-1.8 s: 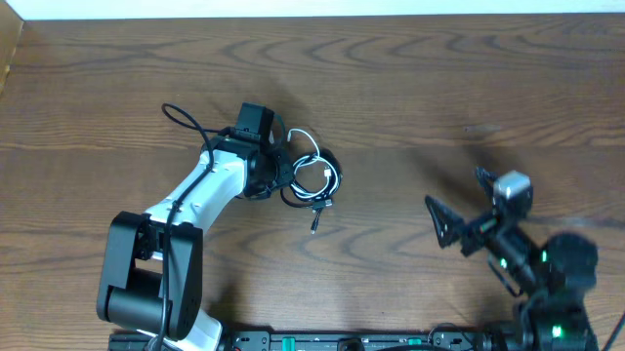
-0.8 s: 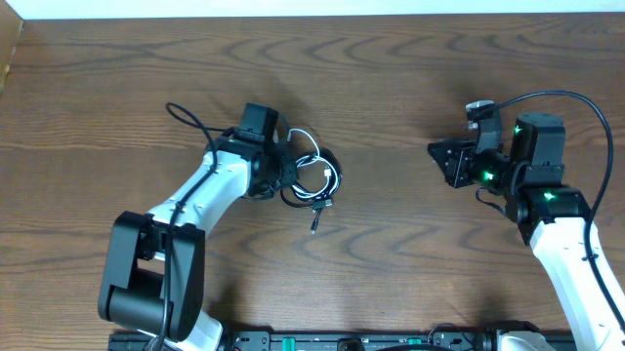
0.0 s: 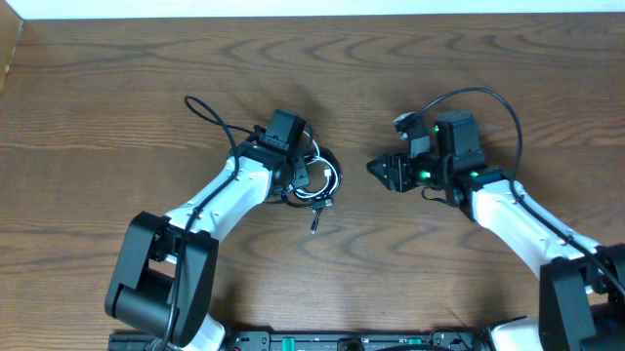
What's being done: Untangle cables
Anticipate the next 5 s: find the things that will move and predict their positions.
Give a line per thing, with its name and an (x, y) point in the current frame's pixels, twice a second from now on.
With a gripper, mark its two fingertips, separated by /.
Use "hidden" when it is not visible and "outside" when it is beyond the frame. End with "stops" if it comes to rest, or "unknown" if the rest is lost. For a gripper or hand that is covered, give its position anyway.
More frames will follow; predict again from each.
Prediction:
white cable: (314, 172) (323, 176) (331, 180) (336, 182) (336, 182) (336, 182) (343, 181) stops
black cable: (313, 182) (321, 187) (328, 191) (333, 194) (333, 194) (333, 194) (339, 191) (342, 194) stops
robot's left gripper: (281, 181)/(299, 176) (295, 185)/(304, 183) (315, 186)/(318, 186) (312, 187)/(329, 185) (281, 200)/(299, 195) (288, 198)/(307, 193) (310, 195)/(316, 194) (308, 203)/(313, 202) (302, 197)/(316, 194) (321, 205)/(336, 202) (331, 211)/(343, 205)
robot's right gripper: (367, 167)/(381, 162) (362, 169)/(376, 165) (364, 169)/(377, 165) (362, 177)/(383, 175) (359, 181)/(375, 182) (358, 182)/(376, 184) (356, 184)/(371, 186) (361, 187)/(378, 189) (355, 184)/(374, 185) (358, 184)/(377, 185) (360, 183)/(379, 184)

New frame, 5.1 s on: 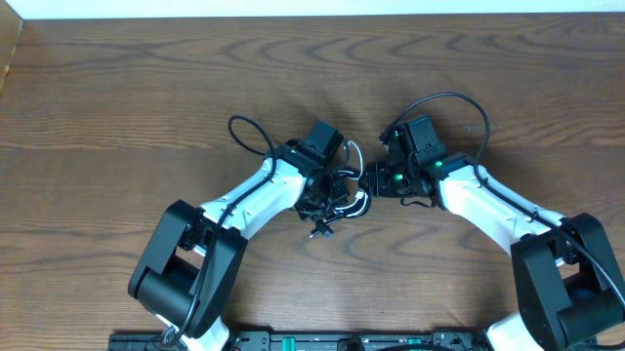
white cable: (346, 185) (346, 185) (347, 185) (355, 188) (362, 188) (365, 188) (366, 188) (368, 187) stops
black cable: (342, 197) (342, 197) (343, 197) (350, 196) (357, 195) (360, 195) (361, 195) (363, 195) stops
robot's left gripper: (331, 210)/(343, 203) (332, 208)/(342, 200) (333, 211)/(338, 207) (336, 204)/(337, 203) (342, 192)/(344, 191) (336, 205)/(349, 196) (345, 212)/(359, 203) (350, 210)/(355, 206) (355, 207)/(364, 201) (353, 207)/(364, 199) (339, 204)/(357, 192)
robot's right gripper: (360, 183)/(379, 184) (360, 183)/(380, 184) (360, 182)/(381, 183) (363, 182)/(380, 181) (367, 182)/(387, 180) (376, 184)/(395, 183) (378, 188)/(397, 187) (379, 189)/(398, 187) (386, 189)/(404, 187) stops

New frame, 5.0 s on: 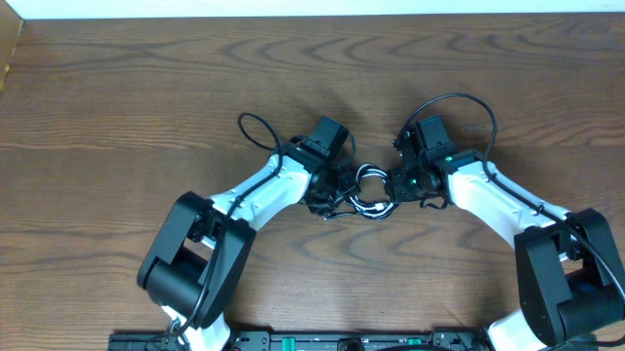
robot's left gripper: (339, 204)/(357, 192) (358, 208)/(373, 199) (363, 213)/(374, 204) (368, 217)/(380, 205) (371, 218)/(380, 208) (367, 211)/(372, 204) (372, 211)/(377, 203) (370, 213)/(375, 205) (372, 217)/(378, 209) (369, 215)/(375, 207) (370, 213)/(372, 211)

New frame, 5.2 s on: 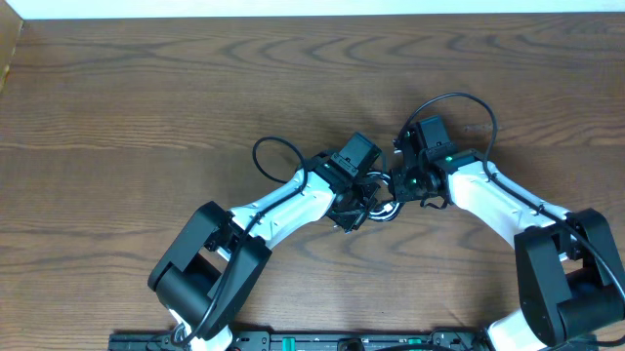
black cable: (375, 199) (373, 197) (370, 191) (369, 186) stops
robot's left gripper: (370, 212)/(371, 211) (379, 205)/(380, 204) (373, 192)/(374, 191) (359, 186)/(361, 185) (323, 192)/(325, 191) (319, 200)/(340, 196) (331, 204)/(356, 204) (315, 193)/(336, 194) (328, 195)/(343, 196) (332, 188)/(347, 189) (333, 183)/(348, 184)

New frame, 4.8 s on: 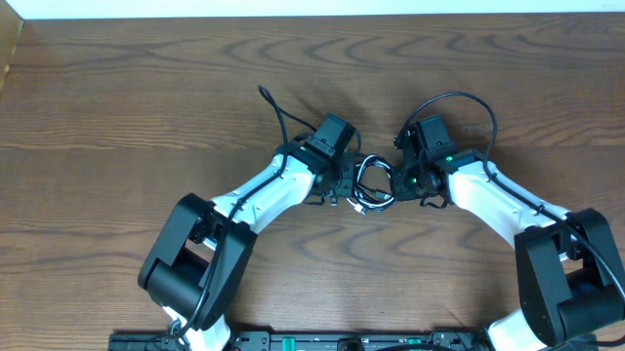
robot's left gripper: (334, 183)/(349, 184) (335, 184)/(350, 185) (340, 186)/(346, 187) (343, 186)/(345, 186) (340, 177)/(342, 177) (323, 186)/(324, 186) (320, 157)/(340, 162) (338, 156)/(359, 161) (355, 155)/(374, 160) (364, 160)/(380, 165) (362, 155)/(371, 158)
robot's right gripper: (395, 186)/(398, 186) (395, 186)/(398, 186) (394, 186)/(399, 185) (388, 194)/(399, 193) (400, 191)/(402, 191) (399, 163)/(399, 163) (386, 157)/(412, 145) (395, 154)/(418, 151) (392, 153)/(402, 152) (396, 145)/(405, 146) (399, 147)/(399, 147)

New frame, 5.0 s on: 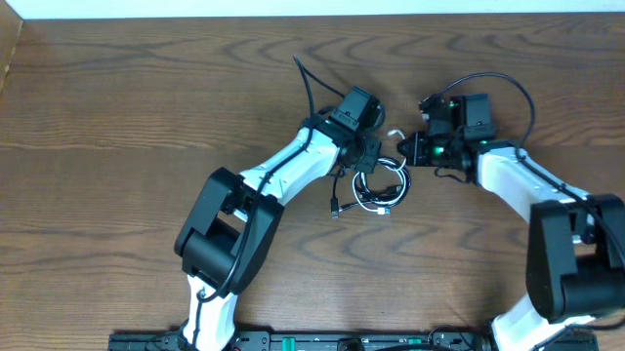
white cable: (380, 180) (383, 185) (385, 189) (386, 190) (384, 187) (383, 183) (384, 181) (389, 179) (397, 171) stops
black cable: (376, 185) (379, 188) (381, 190) (382, 193) (380, 190) (377, 187) (379, 184) (386, 181) (395, 174) stops
robot's left gripper: (362, 155)/(371, 158) (357, 163)/(372, 167) (360, 165)/(379, 170) (369, 167)/(386, 172) (374, 172)/(384, 175) (372, 170)/(373, 170) (373, 170)/(375, 170) (373, 162)/(375, 163) (332, 163)/(333, 163) (341, 164)/(357, 165) (361, 152)/(379, 154)
robot's right gripper: (399, 147)/(399, 147) (394, 164)/(394, 164) (392, 168)/(392, 168) (395, 166)/(395, 166) (401, 167)/(402, 167) (393, 174)/(415, 174) (402, 174)/(418, 173) (408, 174)/(408, 174) (425, 169)/(426, 169) (412, 173)/(424, 172) (410, 179)/(425, 179)

